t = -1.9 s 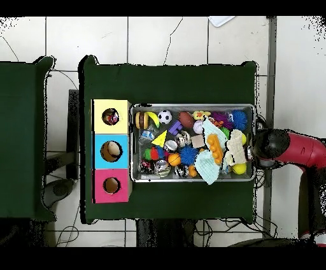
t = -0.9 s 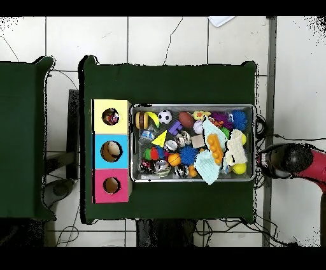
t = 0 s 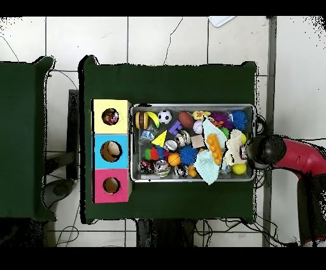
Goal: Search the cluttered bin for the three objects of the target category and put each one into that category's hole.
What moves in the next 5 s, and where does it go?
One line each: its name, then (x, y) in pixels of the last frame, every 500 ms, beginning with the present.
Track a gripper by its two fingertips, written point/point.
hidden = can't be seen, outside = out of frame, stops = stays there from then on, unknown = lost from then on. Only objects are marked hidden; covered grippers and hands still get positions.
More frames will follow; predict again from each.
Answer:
cream cloth: (235, 148) (235, 147) (233, 146) (222, 145) (214, 144) (201, 141) (188, 140) (179, 143) (172, 145) stops
light blue cloth: (210, 153) (210, 153) (210, 153) (205, 153) (200, 153) (196, 153) (191, 154) (188, 155) stops
orange toy brick: (215, 149) (215, 149) (214, 149) (206, 149) (198, 148) (186, 148) (174, 150) (173, 151) hidden hidden hidden
green spiky ball: (222, 136) (222, 136) (220, 135) (213, 134) (207, 133) hidden hidden hidden hidden hidden hidden
striped tiger toy: (216, 123) (216, 123) (215, 122) (208, 116) (205, 113) (205, 113) (205, 113) (205, 113) (205, 113) hidden hidden
gripper: (250, 153)/(250, 153) (248, 151)/(248, 151) (247, 145)/(247, 145) (232, 140)/(232, 140) (226, 140)/(226, 140) (218, 138)/(218, 138) (203, 138)/(203, 138) (194, 140)/(194, 140) (187, 144)/(187, 144) (181, 138)/(181, 138) (178, 135)/(178, 135)

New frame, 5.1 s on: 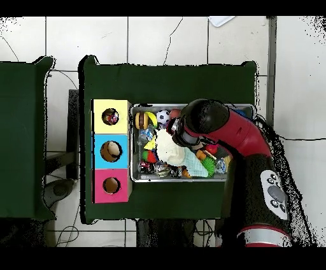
cream cloth: (171, 146) (171, 146) (171, 146) (170, 147) (173, 149) (223, 170) (244, 177) (234, 168) (248, 157) (270, 144) (246, 138)
light blue cloth: (188, 158) (188, 158) (188, 158) (188, 158) (189, 159) hidden hidden hidden hidden (270, 138) (249, 129)
gripper: (177, 135)/(178, 135) (173, 134)/(182, 139) (177, 138)/(186, 142) (182, 144)/(182, 144) (188, 147)/(188, 147) (231, 167)/(231, 167) (258, 175)/(258, 175) (242, 164)/(242, 164) (254, 156)/(254, 156) (281, 146)/(281, 146) (254, 134)/(254, 134)

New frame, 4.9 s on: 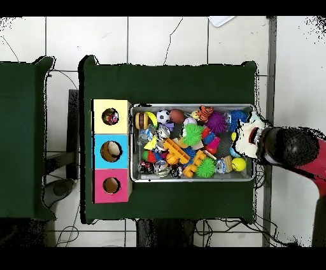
cream cloth: (250, 140) (235, 134) (227, 132) (227, 136) stops
light blue cloth: (253, 130) (240, 127) (233, 125) (236, 126) stops
gripper: (262, 137)/(262, 137) (239, 128)/(239, 128) (239, 126)/(239, 126) (244, 129)/(255, 132) (246, 130)/(257, 133) (237, 133)/(248, 136) (212, 134)/(223, 137) (197, 136)/(207, 138) (190, 143)/(200, 146) (184, 148)/(192, 150) (186, 150)/(186, 150)

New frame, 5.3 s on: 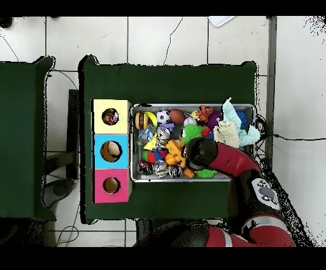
orange toy brick: (195, 165) (200, 159) (205, 155) stops
gripper: (199, 156)/(199, 156) (234, 165)/(234, 165) (255, 167)/(255, 167) (250, 162)/(252, 162) (240, 154)/(251, 156) (233, 140)/(244, 143) (218, 130)/(229, 133) (198, 117)/(210, 119) (183, 106)/(194, 108) (183, 97)/(193, 99) (181, 98)/(191, 101)

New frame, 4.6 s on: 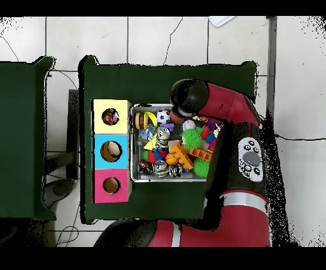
green bowl: hidden hidden (6, 113) (5, 120) (5, 124) stops
gripper: (183, 97)/(193, 99) (181, 98)/(191, 101) (182, 97)/(191, 101) (184, 103)/(194, 106) (184, 110)/(195, 114) (183, 128)/(193, 132) (189, 139)/(199, 142) (197, 129)/(206, 132) (207, 121)/(216, 124) (208, 122)/(217, 126) (212, 123)/(212, 123)

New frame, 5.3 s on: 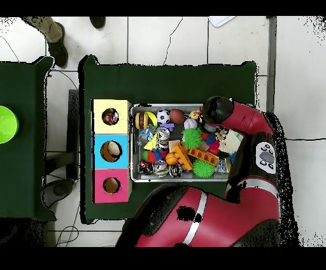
cream cloth: (229, 141) (224, 139) (221, 137) stops
light blue cloth: (239, 125) (232, 126) (228, 125) stops
blue spiky ball: (242, 161) hidden hidden hidden hidden (234, 163) stops
purple spiky ball: hidden (201, 132) (191, 132) (180, 130) (174, 129) stops
striped tiger toy: (205, 112) (188, 111) (186, 113) (186, 113) hidden (186, 113) stops
gripper: (210, 125)/(210, 125) (198, 134)/(198, 134) (189, 133)/(189, 133) (178, 129)/(187, 133) (186, 131)/(196, 135) (235, 135)/(245, 138) (249, 141)/(258, 145) (234, 140)/(244, 143) (229, 136)/(238, 139) (221, 132)/(231, 136) (213, 129)/(223, 132)

